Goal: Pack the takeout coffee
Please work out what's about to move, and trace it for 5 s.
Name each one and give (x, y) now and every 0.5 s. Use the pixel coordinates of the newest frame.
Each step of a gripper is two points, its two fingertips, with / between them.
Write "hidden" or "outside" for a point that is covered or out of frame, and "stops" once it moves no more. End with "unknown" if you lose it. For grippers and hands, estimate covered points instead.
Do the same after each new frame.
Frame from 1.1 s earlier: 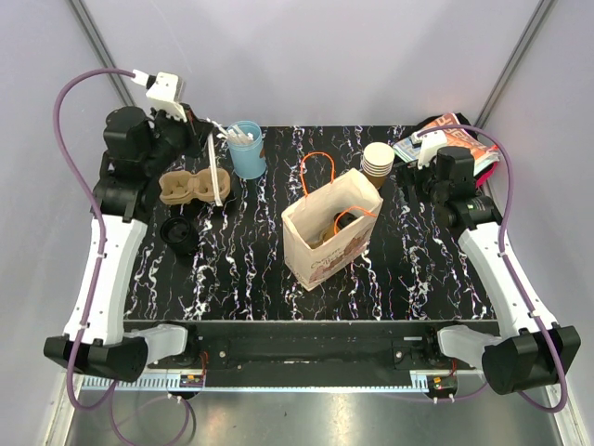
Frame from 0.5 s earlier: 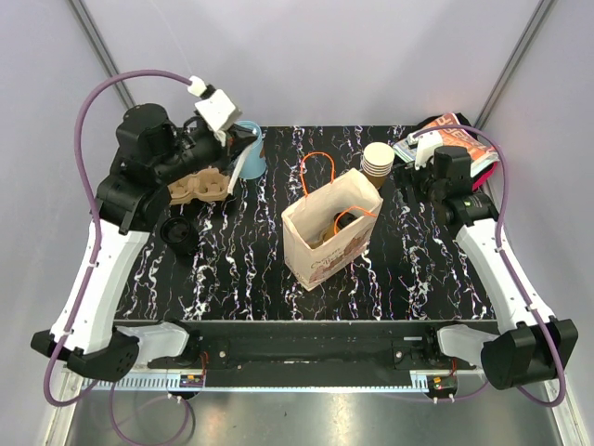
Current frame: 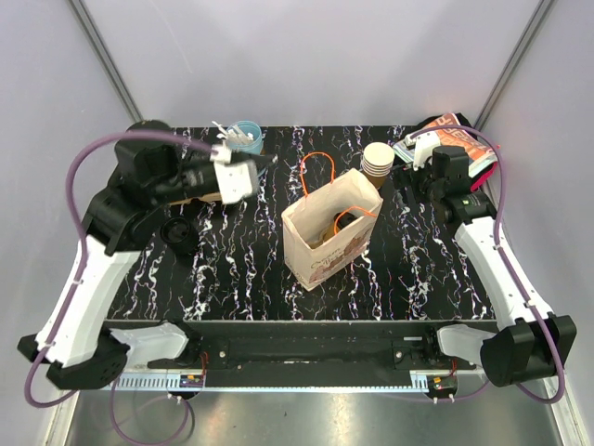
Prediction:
white wrapped straw: (264, 172) (283, 210) (309, 223) (316, 233) hidden hidden hidden hidden hidden hidden hidden
robot's left gripper: (278, 159)/(278, 159) (295, 237)/(295, 237) (321, 250)/(321, 250) (332, 257)/(332, 258) (333, 249)/(331, 259) (329, 222)/(325, 256) (285, 156)/(298, 202) (218, 130)/(252, 159) (176, 135)/(212, 144) (179, 148)/(209, 149) (154, 132)/(191, 136)
robot's right gripper: (401, 190)/(434, 178) (400, 193)/(432, 181) (400, 193)/(432, 181) (399, 194)/(431, 181) (399, 194)/(430, 181) (399, 194)/(430, 181) (399, 194)/(431, 181) (400, 193)/(432, 180) (406, 190)/(439, 178) (418, 171)/(456, 162) (441, 141)/(487, 132)

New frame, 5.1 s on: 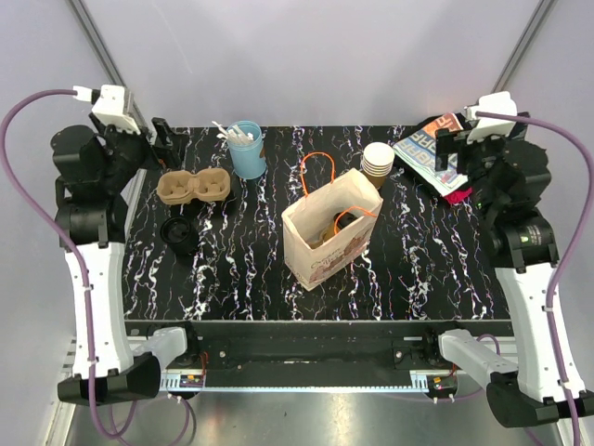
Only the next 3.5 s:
robot's left gripper: (149, 129)/(187, 133) (124, 125)/(167, 125) (118, 126)/(161, 124) (118, 126)/(161, 124) (118, 125)/(161, 123) (118, 125)/(161, 123) (118, 126)/(160, 123) (112, 118)/(156, 115)
robot's right gripper: (445, 135)/(492, 125) (451, 127)/(502, 116) stops

